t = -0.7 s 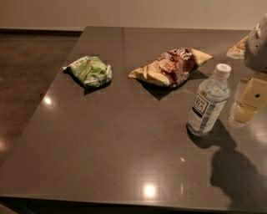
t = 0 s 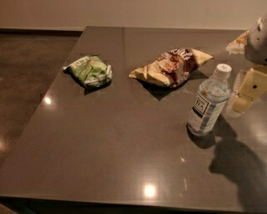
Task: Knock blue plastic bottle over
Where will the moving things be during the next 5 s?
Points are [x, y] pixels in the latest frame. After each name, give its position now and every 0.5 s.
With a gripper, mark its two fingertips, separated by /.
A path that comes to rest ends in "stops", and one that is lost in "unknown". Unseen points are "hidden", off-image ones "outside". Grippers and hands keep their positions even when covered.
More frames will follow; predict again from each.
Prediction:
clear plastic bottle with blue and white label: [209, 102] [209, 102] [209, 102] [209, 102] [208, 101] [208, 99] [205, 93] [199, 89] [195, 94] [192, 102] [192, 106]
robot gripper: [232, 114]/[227, 49] [233, 113]/[230, 53] [227, 117]/[225, 58] [218, 122]/[216, 63] [207, 117]/[207, 72] [199, 108]/[200, 78] [195, 102]/[195, 75] [190, 100]/[190, 74] [186, 107]/[186, 81] [184, 114]/[183, 88] [184, 119]/[183, 92]

